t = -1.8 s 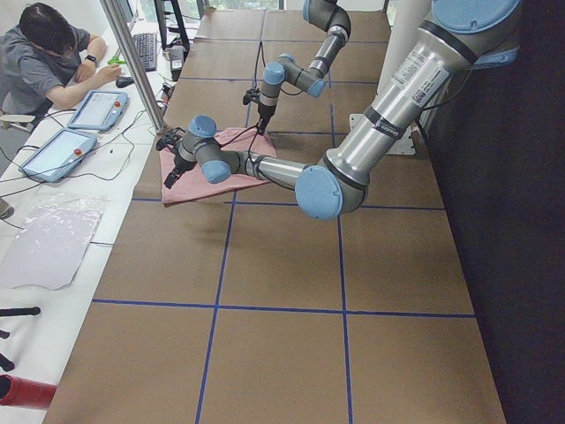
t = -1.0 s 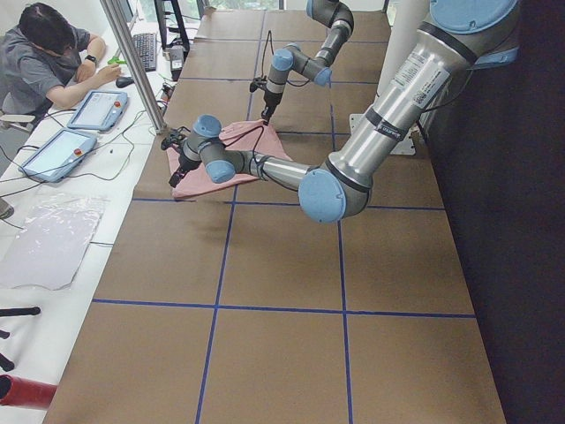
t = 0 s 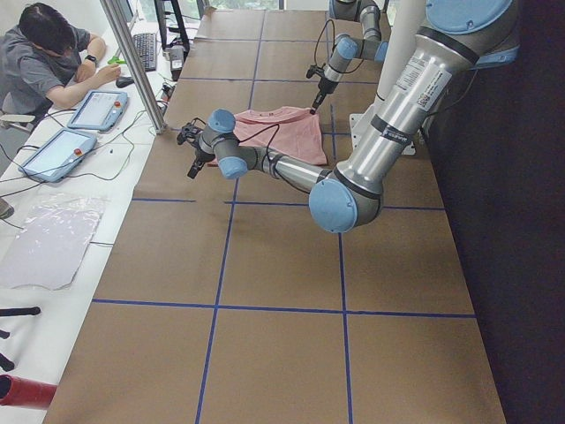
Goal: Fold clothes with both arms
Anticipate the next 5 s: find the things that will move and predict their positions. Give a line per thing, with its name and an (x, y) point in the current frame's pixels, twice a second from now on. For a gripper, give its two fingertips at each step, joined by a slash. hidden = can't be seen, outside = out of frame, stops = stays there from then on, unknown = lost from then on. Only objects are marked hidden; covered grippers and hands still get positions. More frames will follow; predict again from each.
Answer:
robot's left gripper: (192, 177)/(203, 161) (247, 171)/(253, 151) (297, 168)/(297, 148) (320, 165)/(317, 155) (324, 164)/(321, 155) (326, 166)/(323, 156) stops

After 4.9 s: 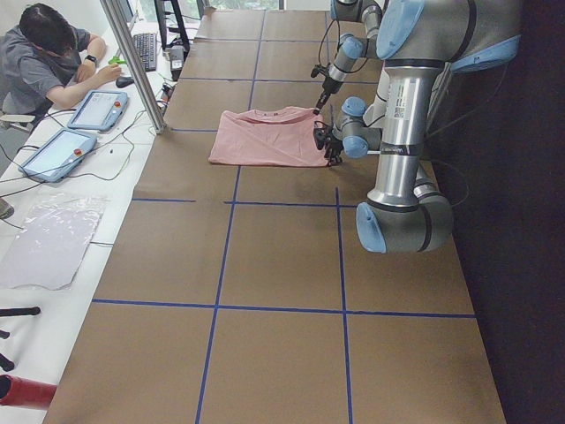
pink shirt: (268, 138) (268, 138) (269, 137) (279, 132) (287, 128) (285, 130) (283, 132) (280, 133) (277, 132) stops
robot's left gripper: (328, 166)/(326, 158) (328, 166)/(326, 160) (327, 162)/(327, 162) (328, 144)/(328, 144) (339, 108)/(339, 108) (322, 113)/(322, 113) (293, 119)/(293, 119) (261, 129)/(261, 129) (227, 151)/(231, 139) (227, 147)/(233, 132) (220, 152)/(233, 137)
robot's right gripper: (315, 115)/(315, 114) (315, 115)/(315, 114) (315, 115)/(315, 114) (318, 104)/(319, 104) (330, 84)/(330, 84) (324, 89)/(325, 89) (302, 92)/(303, 92) (273, 101)/(274, 100) (238, 109)/(242, 102) (233, 101)/(238, 90) (240, 61)/(240, 52)

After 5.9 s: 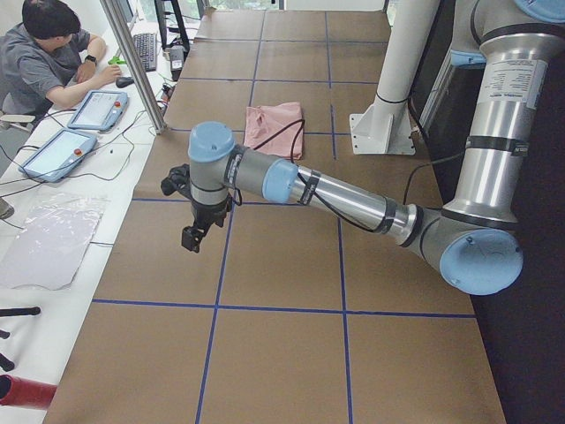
robot's left gripper: (197, 253)/(219, 230) (229, 306)/(244, 276) (238, 313)/(252, 282) (240, 315)/(254, 284) (238, 314)/(252, 284) (243, 329)/(253, 297) (238, 323)/(248, 291) (236, 321)/(247, 289) (244, 320)/(254, 288) stops
robot's right gripper: (274, 6)/outside (290, 10)/(290, 3) stops

